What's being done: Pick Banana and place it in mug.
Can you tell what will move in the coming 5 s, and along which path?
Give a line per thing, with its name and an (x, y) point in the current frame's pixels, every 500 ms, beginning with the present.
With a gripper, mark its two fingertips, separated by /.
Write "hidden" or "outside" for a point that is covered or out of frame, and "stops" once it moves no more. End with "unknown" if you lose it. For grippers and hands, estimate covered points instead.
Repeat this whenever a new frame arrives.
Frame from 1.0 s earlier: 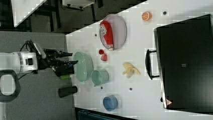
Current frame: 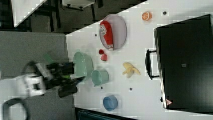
yellow peeled toy banana: (130, 69) (130, 69) (130, 69) (130, 68) (129, 65) (126, 64) (113, 68) (98, 71) (83, 74) (76, 76) (84, 76)
robot gripper: (81, 78)/(86, 77) (101, 75)/(105, 74) (120, 72)/(124, 71) (129, 70)/(132, 69) (130, 68)/(133, 68) (129, 68)/(131, 68) (116, 74)/(118, 73) (102, 77)/(104, 77) (86, 80)/(89, 79) (78, 81)/(81, 81) (83, 80)/(87, 81)

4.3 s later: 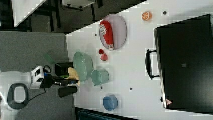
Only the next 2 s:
yellow peeled toy banana: (74, 76) (81, 76) (89, 77) (97, 77) (99, 77)
robot gripper: (77, 82)/(79, 81) (81, 80)/(85, 81) (86, 78)/(91, 81) (91, 77)/(97, 81) (84, 75)/(91, 80)

